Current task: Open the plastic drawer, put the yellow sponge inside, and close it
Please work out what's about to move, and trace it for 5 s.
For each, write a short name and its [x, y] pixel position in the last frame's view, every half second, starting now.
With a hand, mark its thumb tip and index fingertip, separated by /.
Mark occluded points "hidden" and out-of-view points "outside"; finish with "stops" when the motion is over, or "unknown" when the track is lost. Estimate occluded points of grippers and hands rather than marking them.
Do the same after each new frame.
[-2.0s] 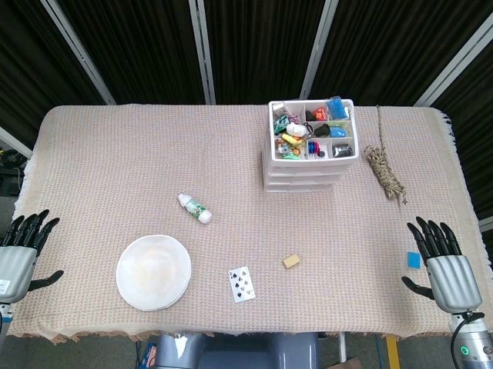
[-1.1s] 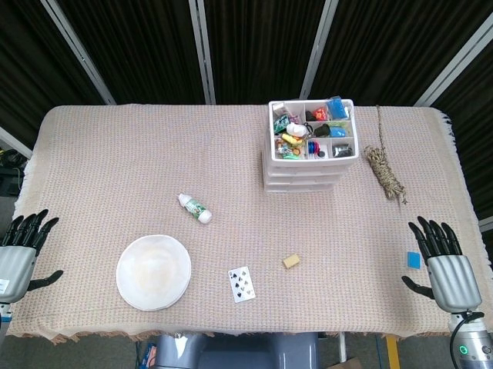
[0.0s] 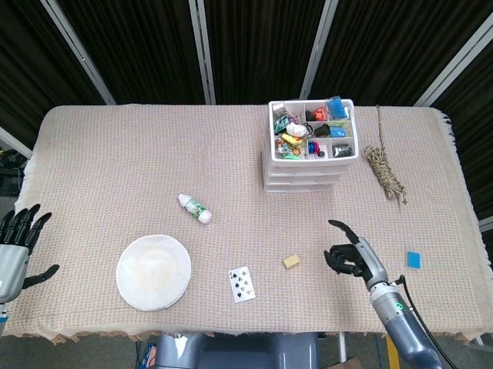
clear plastic drawer: [310, 145] [310, 145] [310, 145] [310, 145] [310, 145] [310, 145] [310, 145] [308, 145] [307, 147] [307, 152] [307, 160]
right robot hand: [325, 252]/[329, 221] [306, 225]/[311, 199] [299, 211]/[306, 190] [292, 204]/[298, 185] [294, 193]/[300, 175] [296, 188]/[300, 171] [293, 185]/[297, 173] [291, 184]/[293, 173] [289, 186]/[290, 175] [291, 192]/[291, 181] [293, 201]/[292, 191]

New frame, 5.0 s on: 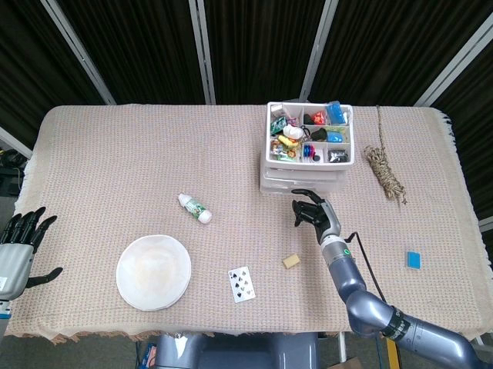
clear plastic drawer: [307, 160] [307, 160] [307, 160] [307, 160] [307, 160] [307, 162] [307, 171] [307, 180] stops
right robot hand: [293, 201]/[292, 191] [295, 208]/[294, 193] [311, 209]/[317, 178] [330, 201]/[337, 172] [326, 198]/[330, 176] [324, 199]/[326, 183] [326, 206]/[327, 192] [328, 214]/[329, 200] [323, 226]/[330, 193] [327, 260]/[330, 216] [337, 307]/[328, 264]

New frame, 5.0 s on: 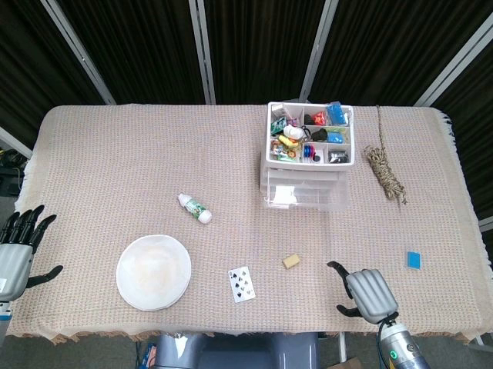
yellow sponge: [291, 261] [291, 261] [291, 261] [291, 261] [291, 261] [291, 261] [291, 261] [293, 258] [296, 249] [306, 211] [320, 181]
right robot hand: [337, 307]/[328, 264] [313, 290]/[307, 257] [300, 277]/[297, 251] [294, 273]/[293, 251] [293, 270]/[292, 251] [290, 270]/[290, 254] [290, 268]/[290, 255] [292, 265]/[291, 251] [294, 257]/[294, 242] [303, 220]/[304, 204] [317, 189]/[320, 171]

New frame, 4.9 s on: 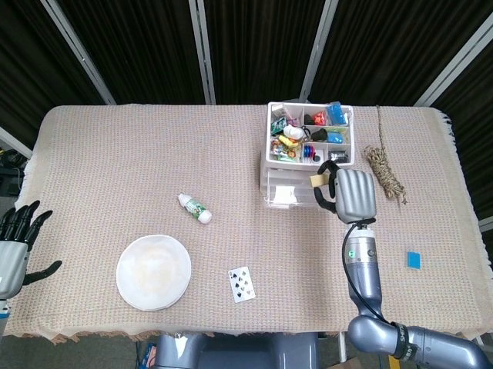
yellow sponge: [320, 180] [321, 184] [317, 193] [315, 199] [315, 199] [315, 199] [315, 199] [317, 191] [316, 182] [315, 173] hidden
clear plastic drawer: [307, 182] [307, 182] [307, 182] [307, 182] [307, 182] [307, 182] [307, 182] [308, 175] [307, 166] [307, 157] [308, 149]
right robot hand: [317, 188]/[319, 172] [320, 192]/[323, 168] [311, 217]/[311, 195] [316, 249]/[305, 222] [326, 258]/[312, 231] [320, 252]/[306, 226] [315, 244]/[302, 219] [314, 235]/[302, 210] [310, 226]/[298, 200] [302, 217]/[291, 191] [298, 210]/[287, 184]

